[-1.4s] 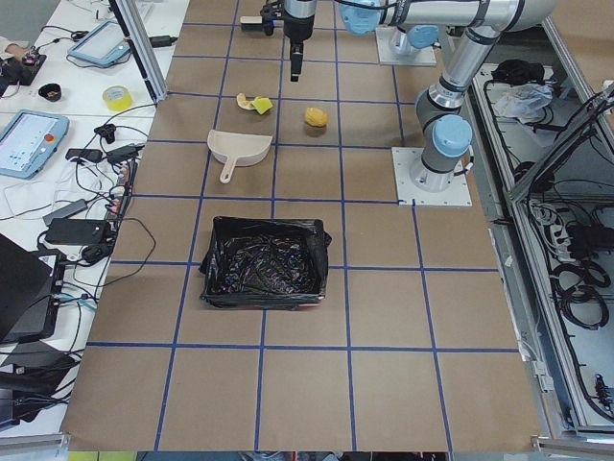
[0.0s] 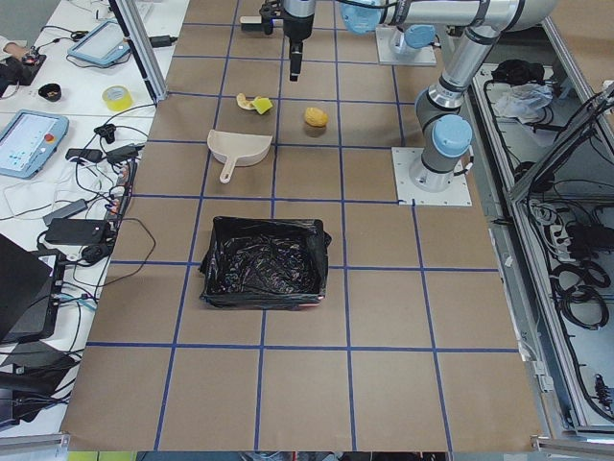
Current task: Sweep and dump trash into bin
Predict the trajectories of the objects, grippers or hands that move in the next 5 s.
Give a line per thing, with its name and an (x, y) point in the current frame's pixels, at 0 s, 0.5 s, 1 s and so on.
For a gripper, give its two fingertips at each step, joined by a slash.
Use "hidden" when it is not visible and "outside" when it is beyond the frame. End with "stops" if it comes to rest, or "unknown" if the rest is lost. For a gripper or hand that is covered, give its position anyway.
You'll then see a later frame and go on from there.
hand brush with black bristles: (264, 21) (264, 21) (264, 21) (264, 21) (264, 21) (264, 21) (263, 22) (261, 20) (254, 12) (252, 17) (254, 22)
robot's left gripper: (293, 82)/(293, 61) (293, 82)/(293, 61) (293, 82)/(293, 61) (293, 82)/(293, 61) (293, 82)/(293, 61) (293, 82)/(292, 61) (293, 81)/(292, 61) (293, 82)/(293, 62) (288, 88)/(281, 67) (277, 97)/(254, 81) (261, 122)/(236, 110)
robot's right gripper: outside (265, 9)/outside (273, 15)/(271, 2) (289, 20)/(287, 9) (293, 23)/(291, 14) (295, 24)/(293, 16) (295, 23)/(294, 19) (294, 21)/(293, 17) (285, 12)/(285, 8) (286, 23)/(286, 18) (289, 32)/(290, 27)

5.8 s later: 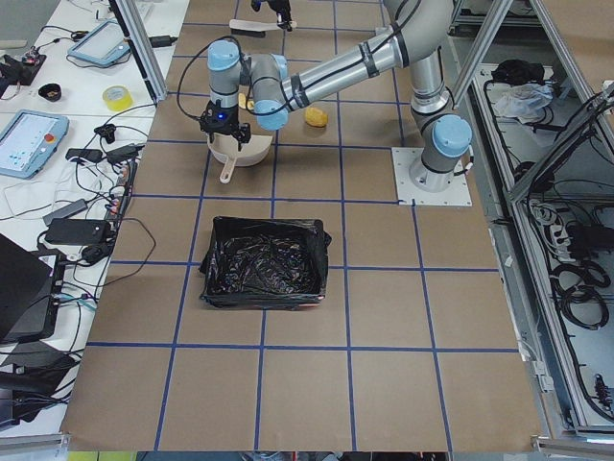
hand brush with black bristles: (256, 28) (253, 38) (251, 48) (253, 62) (261, 79) (258, 84) (257, 88) (256, 92) (255, 96) (256, 111) (255, 121)
robot's left gripper: (239, 150)/(213, 143) (239, 167)/(214, 162) (239, 172)/(214, 167) (232, 172)/(223, 170) (228, 167)/(219, 164) (232, 162)/(223, 160) (236, 163)/(227, 162) stops
robot's right gripper: (290, 34)/(291, 29) (287, 37)/(288, 31) (281, 52)/(282, 46) (287, 72)/(288, 66) (296, 91)/(298, 86) (297, 96)/(299, 91) (298, 97)/(300, 92) (299, 101)/(301, 96) (297, 112)/(299, 107) (291, 123)/(293, 119) (286, 136)/(288, 131)

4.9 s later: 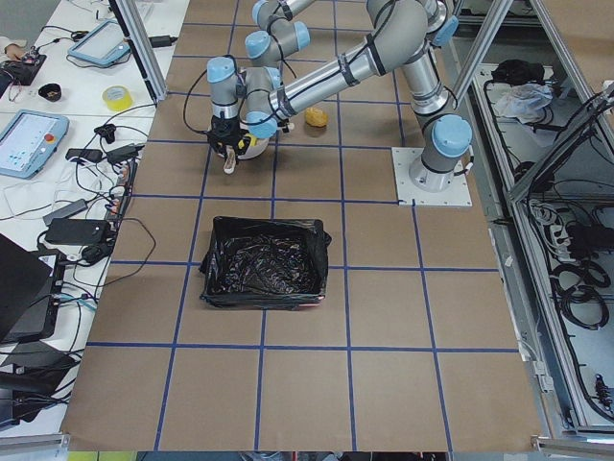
beige dustpan: (238, 144) (238, 144) (246, 141) (254, 139) (274, 141) (290, 143) (293, 144) (295, 144) (297, 145) (295, 143) (294, 140)
hand brush with black bristles: (256, 124) (250, 108) (267, 88) (286, 67) (307, 82) (322, 98) (318, 105) (314, 113) (309, 119) (298, 115) (283, 94)
yellow sponge piece: (249, 140) (246, 141) (251, 139) (258, 137) (277, 139) (294, 142) (297, 144) (300, 146) (302, 147) (300, 145) (298, 142)
golden bread roll: (316, 117) (316, 117) (316, 117) (316, 117) (316, 117) (315, 119) (314, 124) (313, 130) (311, 135) (309, 135) (307, 133)
robot's left gripper: (237, 164)/(228, 164) (237, 164)/(228, 163) (237, 163)/(228, 162) (250, 158)/(241, 157) (272, 158)/(263, 157) (293, 162)/(283, 161) (304, 161)/(295, 161) stops
robot's right gripper: (287, 134)/(288, 130) (285, 127)/(286, 122) (284, 93)/(284, 88) (306, 63)/(307, 58) (344, 70)/(345, 65) (363, 101)/(363, 96) (363, 110)/(365, 105) (359, 118)/(360, 112) (350, 128)/(351, 124) (343, 127)/(344, 123) (325, 100)/(325, 95)

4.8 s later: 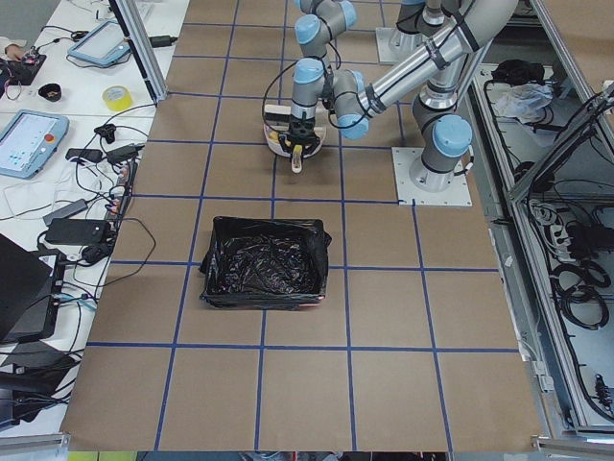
beige dustpan: (295, 142) (294, 137) (283, 129) (272, 121) (270, 144) (270, 171) (270, 198) (273, 228) (268, 250) (252, 264) (235, 259)
hand brush with black bristles: (292, 112) (274, 73) (263, 45) (253, 18) (255, 16) (258, 16) (260, 16) stops
yellow sponge piece: (298, 144) (297, 139) hidden hidden hidden hidden (276, 200) (275, 230) (268, 252) (254, 263) (271, 258)
pale curved peel piece: (278, 136) (277, 132) (265, 124) (252, 115) (249, 138) (247, 164) (246, 187) hidden hidden (248, 252) (258, 245)
golden bread roll: (307, 135) (306, 131) (296, 121) (285, 110) (285, 134) (287, 161) (288, 189) (287, 218) (282, 241) (271, 256) (284, 247)
robot's left gripper: (300, 163)/(291, 163) (299, 160)/(290, 159) (290, 141)/(281, 141) (276, 145)/(266, 145) (265, 172)/(254, 171) (265, 203)/(253, 201) (263, 238)/(251, 235) (255, 270)/(243, 264) (242, 284)/(230, 278) (218, 293)/(207, 285) (196, 274)/(186, 263)
robot's right gripper: (334, 117)/(334, 112) (315, 74)/(314, 69) (296, 35)/(295, 31) (287, 18)/(287, 14) (279, 15)/(279, 12) (284, 20)/(284, 16) (291, 17)/(291, 14) stops

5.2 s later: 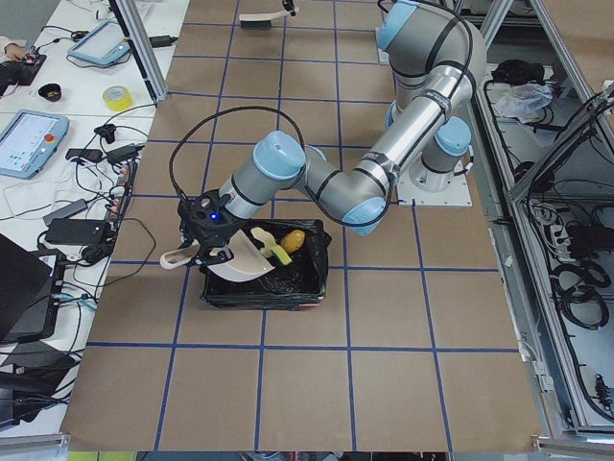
beige dustpan: (228, 255) (216, 252) (203, 249) (204, 234) (210, 213) (222, 177) (234, 141) (238, 125) (236, 129) (236, 136) (235, 142)
yellow sponge piece: (281, 255) (281, 263) (280, 272) stops
robot's left gripper: (189, 264)/(180, 252) (176, 243)/(170, 229) (168, 239)/(163, 224) (160, 218)/(157, 204) (172, 201)/(166, 188) (184, 157)/(176, 147) (206, 139)/(196, 132) (227, 143)/(217, 139) (233, 152)/(223, 151) (232, 163)/(222, 161) (233, 167)/(224, 166)
robot's right gripper: (293, 20)/(293, 16) (293, 20)/(293, 17) (292, 23)/(292, 19) (289, 24)/(289, 17) (279, 12)/(280, 3) outside outside outside outside outside outside

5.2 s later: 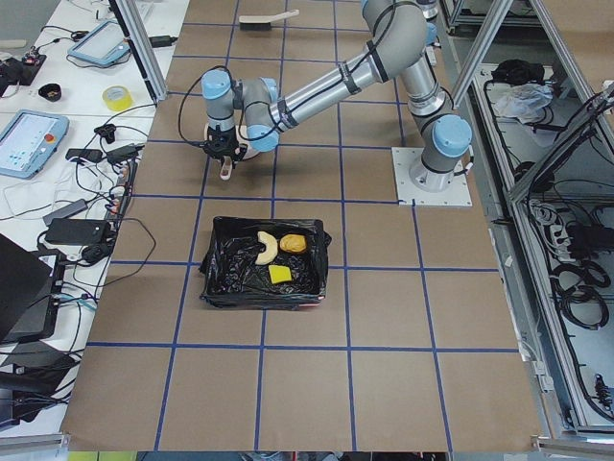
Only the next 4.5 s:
robot's left gripper: (233, 168)/(224, 167) (233, 169)/(224, 168) (231, 170)/(222, 169) (232, 170)/(223, 170) (233, 171)/(224, 171) (235, 176)/(224, 175) (233, 160)/(220, 157) (239, 130)/(220, 117) (242, 105)/(229, 85) (258, 90)/(250, 68)

